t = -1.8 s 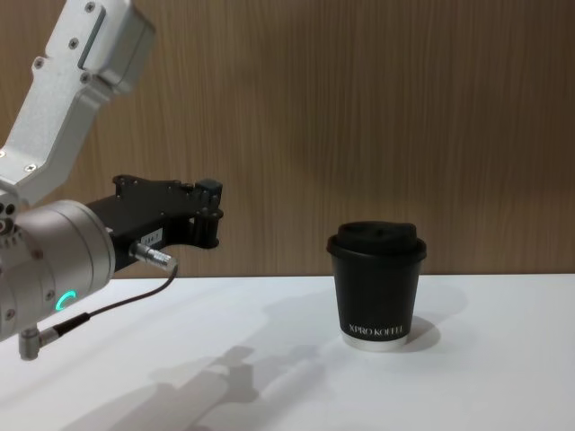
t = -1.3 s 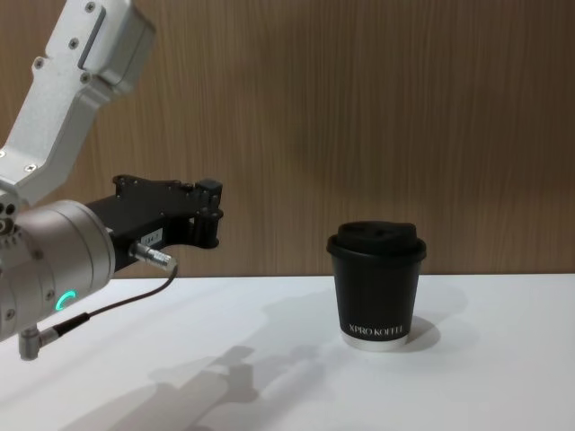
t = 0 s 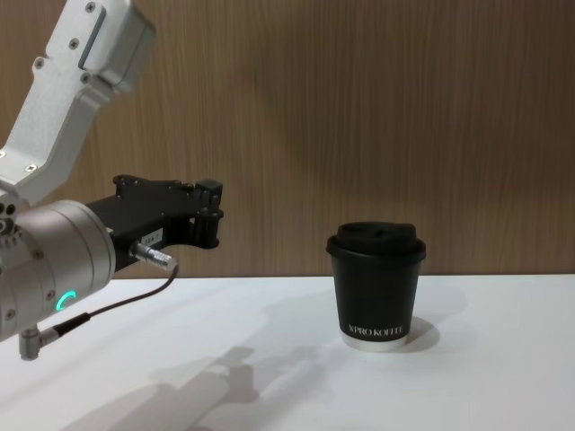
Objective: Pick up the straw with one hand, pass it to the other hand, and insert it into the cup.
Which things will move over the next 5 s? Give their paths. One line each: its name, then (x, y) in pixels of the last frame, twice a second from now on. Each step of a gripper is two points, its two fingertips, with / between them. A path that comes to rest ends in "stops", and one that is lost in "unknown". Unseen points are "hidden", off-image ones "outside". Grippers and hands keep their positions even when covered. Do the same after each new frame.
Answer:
left gripper: (131, 191)/(212, 194) (131, 191)/(212, 194) (131, 191)/(212, 194) (131, 191)/(212, 194) (131, 191)/(212, 194) (131, 191)/(212, 194) (131, 191)/(212, 194) (131, 191)/(212, 194) (141, 182)/(222, 185) (172, 142)/(257, 146) (204, 72)/(299, 74)

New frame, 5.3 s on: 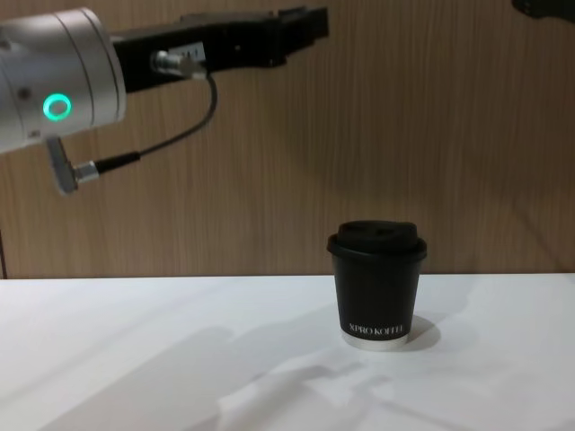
left gripper: (217, 26)/(321, 22) (234, 12)/(335, 10) (247, 0)/(346, 0) outside outside outside outside outside outside outside outside

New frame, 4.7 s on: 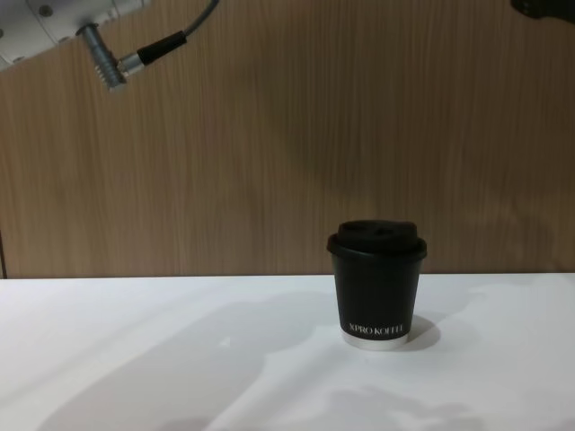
white straw: hidden hidden hidden hidden (450, 15) (415, 36) (400, 52) (383, 63) (357, 68) (352, 79) (353, 87)
left gripper: outside outside outside outside outside outside outside (377, 2)/(390, 3) (355, 16)/(367, 17) (352, 48)/(363, 49) (353, 65)/(364, 66)

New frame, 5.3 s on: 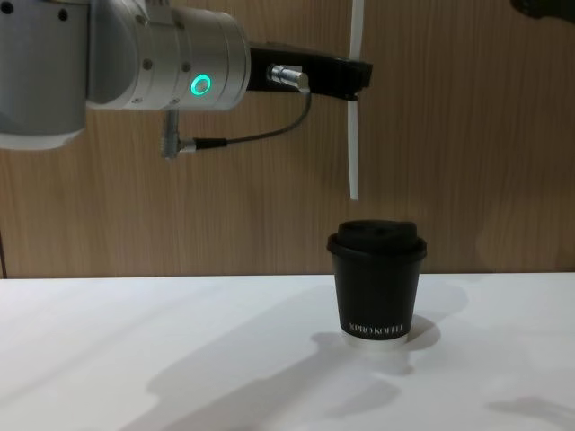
white straw: (353, 92) (357, 97) (356, 102) (353, 105) (352, 107) (355, 109) (356, 121) (365, 181) (350, 208) stops
left gripper: (353, 74)/(364, 75) (356, 85)/(367, 86) (356, 94)/(366, 96) (352, 100)/(362, 102) (351, 105)/(361, 106) (353, 108)/(363, 110) (352, 114)/(367, 116) (337, 117)/(385, 123) (318, 117)/(399, 127) (308, 117)/(395, 127) (290, 102)/(384, 110)

